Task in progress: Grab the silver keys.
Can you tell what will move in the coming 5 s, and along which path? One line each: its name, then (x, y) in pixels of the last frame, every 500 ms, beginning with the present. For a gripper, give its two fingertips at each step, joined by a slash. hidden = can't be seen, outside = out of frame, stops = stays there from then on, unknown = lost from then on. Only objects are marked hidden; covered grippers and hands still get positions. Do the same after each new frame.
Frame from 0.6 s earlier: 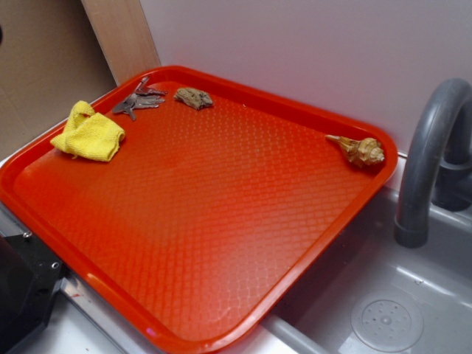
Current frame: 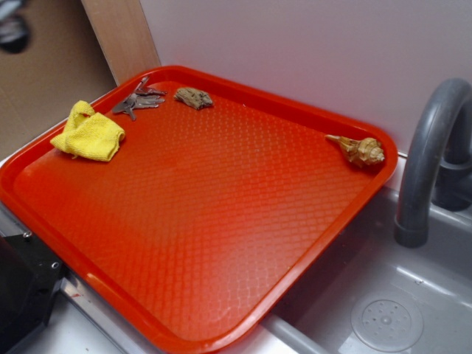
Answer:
robot's right gripper: outside/(23, 47) (50, 35)/(85, 53) (69, 39)/(106, 63) (87, 47)/(120, 66) (88, 47)/(120, 66) (101, 47)/(132, 66) (116, 68)/(147, 91) (121, 73)/(151, 97) (127, 79)/(156, 101) (127, 80)/(157, 100) (137, 77)/(149, 87)

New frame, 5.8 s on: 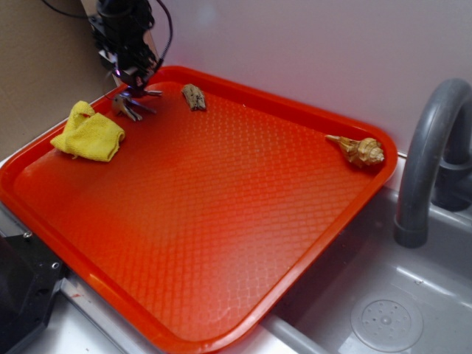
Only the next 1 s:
silver keys: (131, 101) (121, 64) (115, 42)
robot's right gripper: (125, 68)/(134, 74) (119, 15)/(128, 17) outside

